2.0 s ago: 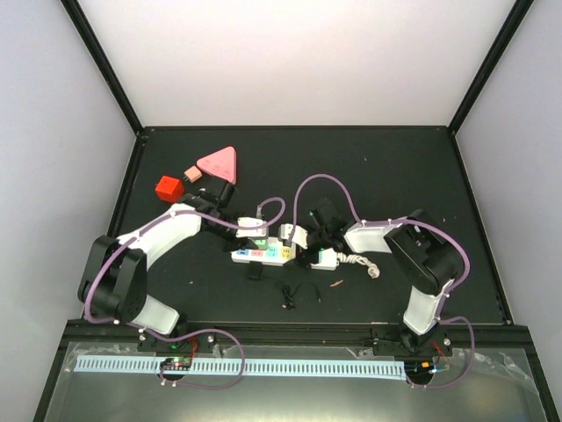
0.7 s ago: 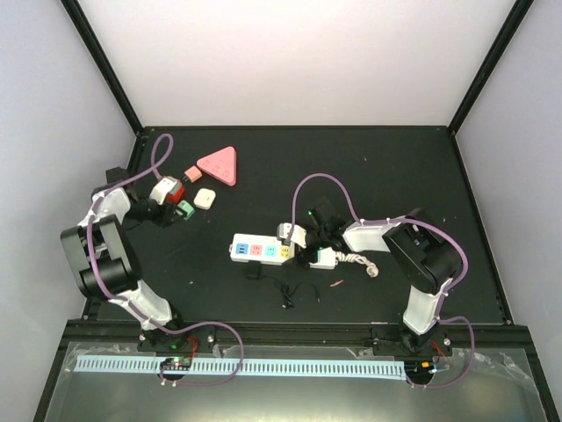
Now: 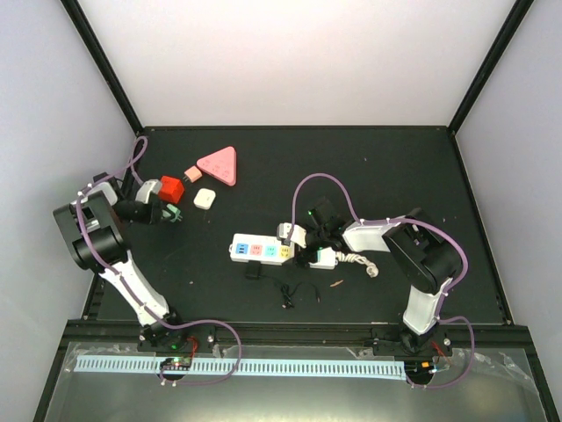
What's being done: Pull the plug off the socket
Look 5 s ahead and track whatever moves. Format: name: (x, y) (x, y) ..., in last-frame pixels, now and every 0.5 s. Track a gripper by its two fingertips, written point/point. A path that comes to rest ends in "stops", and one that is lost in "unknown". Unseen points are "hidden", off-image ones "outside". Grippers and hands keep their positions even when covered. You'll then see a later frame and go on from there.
white power strip: (283, 252) (280, 248) (280, 243) (281, 237) (281, 235) (281, 233) (282, 231) (282, 229) (281, 228) (278, 228) (276, 228)
black adapter with cable: (253, 270) (249, 262) (248, 254) (248, 247) (247, 243) (246, 241) (246, 238) (246, 234) (245, 232) (242, 232) (240, 233)
left gripper: (169, 220)/(172, 207) (168, 222)/(172, 207) (172, 208)/(178, 191) (190, 204)/(200, 188) (218, 227)/(229, 212) (240, 249)/(252, 235) (241, 246)/(252, 233) (242, 241)/(253, 229) (241, 240)/(252, 228) (239, 241)/(249, 228) (236, 241)/(247, 228)
right gripper: (301, 266)/(305, 244) (297, 262)/(302, 240) (295, 258)/(302, 237) (294, 254)/(302, 233) (292, 252)/(302, 231) (292, 251)/(302, 229) (291, 248)/(303, 228) (290, 247)/(302, 227) (288, 246)/(301, 227) (285, 246)/(298, 226) (283, 245)/(296, 226)

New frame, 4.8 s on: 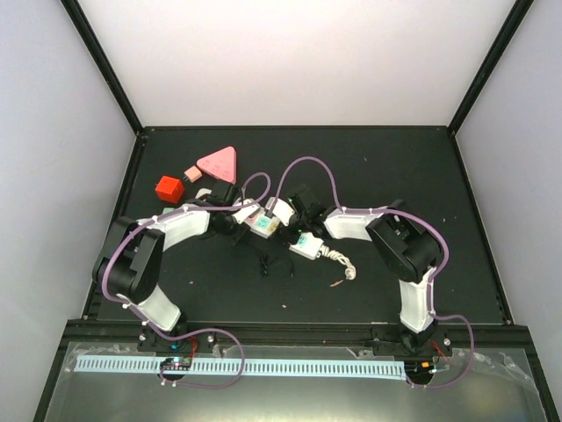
black adapter with cable: (241, 232) (238, 233) (236, 235) (233, 236) (239, 246) (227, 242) (187, 240) (173, 244) stops
left gripper: (237, 241)/(248, 228) (235, 242)/(245, 229) (233, 244)/(242, 230) (230, 244)/(240, 231) (238, 254)/(248, 242) (228, 250)/(238, 238) (186, 247)/(196, 236) (171, 251)/(181, 239) (171, 253)/(184, 238) (171, 250)/(187, 232) (175, 246)/(189, 228)

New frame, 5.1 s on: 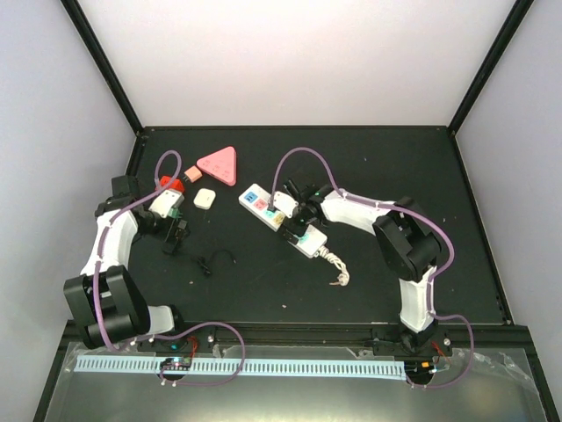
white power strip: (283, 221) (283, 222) (298, 215) (312, 208) (330, 202) (343, 202) (356, 203) (367, 203) stops
left gripper: (177, 244)/(190, 228) (182, 243)/(194, 227) (183, 243)/(196, 227) (184, 243)/(197, 227) (185, 243)/(198, 228) (194, 226)/(208, 211) (203, 209)/(217, 193) (214, 191)/(228, 176) (217, 199)/(228, 182) (213, 228)/(222, 210) (212, 230)/(220, 212)
right gripper: (282, 236)/(300, 221) (264, 229)/(283, 212) (279, 228)/(300, 212) (294, 227)/(317, 211) (311, 226)/(335, 209) (322, 216)/(345, 207) (333, 205)/(355, 205) (342, 193)/(365, 203) (358, 187)/(377, 210) (364, 207)/(377, 234) (364, 207)/(377, 234)

